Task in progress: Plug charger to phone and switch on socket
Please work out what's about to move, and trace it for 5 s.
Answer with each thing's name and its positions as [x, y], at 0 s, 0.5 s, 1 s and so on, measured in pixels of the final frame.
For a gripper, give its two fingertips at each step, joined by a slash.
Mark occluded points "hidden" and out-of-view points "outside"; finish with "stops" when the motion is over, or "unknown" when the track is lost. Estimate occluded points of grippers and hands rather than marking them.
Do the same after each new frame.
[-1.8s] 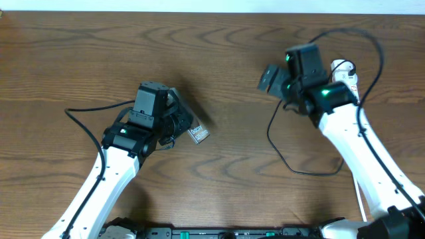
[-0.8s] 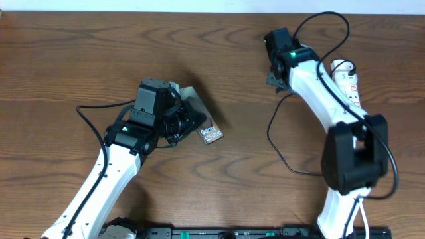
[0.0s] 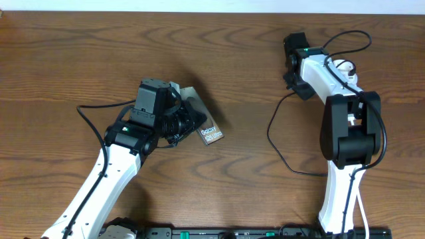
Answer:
Galaxy smartphone: [200, 116] [199, 116] [197, 114] [185, 112] [175, 111] [176, 108] [184, 94] [194, 81] [200, 84] [205, 87] [205, 87]
black charging cable: [317, 174] [315, 180] [309, 194] [307, 196] [305, 199] [306, 198] [312, 191] [319, 185] [315, 186] [310, 185] [308, 182]
robot's left gripper: [204, 118]/[205, 117] [202, 117]/[203, 116] [200, 116]/[201, 115] [177, 111]/[178, 111] [178, 112]/[179, 112] [178, 112]/[179, 111] [189, 96]/[189, 96] [200, 83]/[200, 83] [212, 91]/[213, 91] stops
robot's right gripper: [300, 85]/[309, 94] [299, 89]/[299, 89] [265, 110]/[265, 110] [245, 129]/[254, 128] [243, 131]/[257, 130] [249, 129]/[249, 129] [251, 109]/[251, 109] [253, 137]/[253, 137] [229, 145]/[229, 145] [228, 141]/[228, 141] [222, 141]/[222, 141]

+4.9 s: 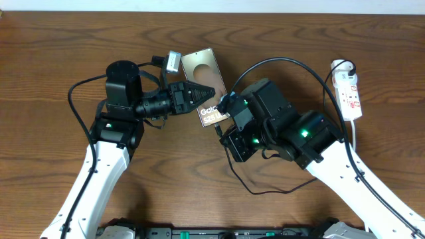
Galaxy smartphone: [205, 87] [207, 86] [203, 83] [201, 80] [207, 86] [206, 85] [204, 84] [202, 83] [196, 77] [198, 77] [210, 85]
black charging cable: [308, 183] [309, 181] [307, 178] [307, 177] [307, 178] [305, 179] [304, 179] [303, 180] stops
robot's left gripper: [212, 91]/[213, 91] [212, 90]/[213, 90] [210, 87]/[211, 87] [208, 84]/[208, 84] [212, 89]/[213, 89] [210, 86]/[210, 86] [210, 86]/[210, 86] [209, 86]/[210, 85] [202, 79]/[203, 79] [200, 76]/[201, 76] [212, 87]/[212, 87]
robot's right gripper: [222, 141]/[222, 141] [225, 137]/[225, 137] [219, 132]/[219, 132] [220, 126]/[220, 126] [225, 140]/[235, 135] [238, 161]/[257, 150] [227, 135]/[240, 129] [219, 130]/[222, 129] [215, 120]/[215, 120] [211, 118]/[211, 118] [212, 136]/[234, 124]

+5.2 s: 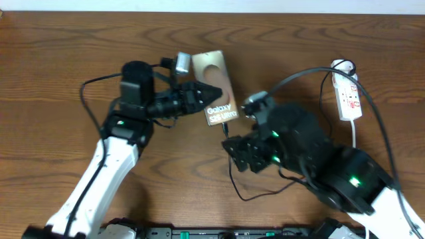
Galaxy smartphone: [215, 88] [218, 108] [215, 119] [212, 122] [213, 121] [214, 121] stops
black charging cable: [301, 178] [312, 187] [316, 191] stops
robot's left gripper: [222, 93]/[222, 92] [222, 115]/[223, 114] [215, 127]/[216, 127] [213, 126]/[216, 125] [211, 125]/[219, 125] [208, 125]/[217, 125] [205, 123]/[215, 123] [202, 120]/[214, 120] [198, 116]/[214, 117] [173, 113]/[193, 111] [133, 97]/[159, 94]
robot's right gripper: [227, 143]/[255, 128] [250, 142]/[284, 128] [249, 142]/[284, 128] [249, 142]/[284, 128] [250, 144]/[285, 131] [251, 146]/[287, 133] [246, 144]/[281, 133] [243, 145]/[280, 133] [244, 145]/[280, 133] [249, 143]/[287, 134] [262, 136]/[302, 137]

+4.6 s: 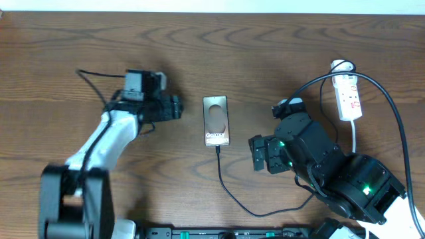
robot's left gripper: [163, 109]/[184, 107] [128, 97]/[156, 95] [111, 119]/[148, 117] [112, 127]/[149, 125] stops
robot's right gripper: [251, 141]/[289, 134] [265, 134]/[305, 137] [284, 119]/[325, 130] [337, 110]/[362, 129] [380, 125]/[380, 125] [385, 113]/[385, 113] [380, 92]/[380, 92] [369, 88]/[369, 88] [365, 82]/[365, 82] [358, 84]/[358, 84] [357, 85]/[357, 85]

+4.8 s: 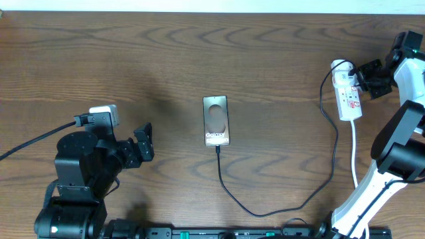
robot's left gripper: [112, 127]/[149, 125] [112, 127]/[149, 125] [112, 127]/[149, 125] [112, 127]/[149, 125] [112, 127]/[149, 125] [104, 128]/[142, 123] [92, 137]/[133, 133] [76, 167]/[122, 168] stops
robot's right gripper: [359, 83]/[359, 83] [354, 86]/[354, 86] [364, 73]/[364, 73] outside outside outside outside outside outside outside outside

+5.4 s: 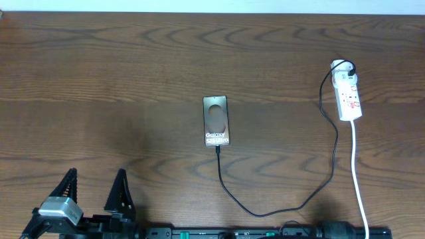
robot's left gripper: [76, 168]/[122, 169] [76, 168]/[122, 169] [76, 168]/[122, 169] [76, 168]/[122, 169] [95, 193]/[135, 190] stops
robot's right gripper: outside outside outside [386, 201]/[423, 197] [379, 148]/[402, 165] [353, 126]/[377, 135] [329, 126]/[358, 127] [313, 132]/[346, 134] [306, 136]/[343, 135] stops

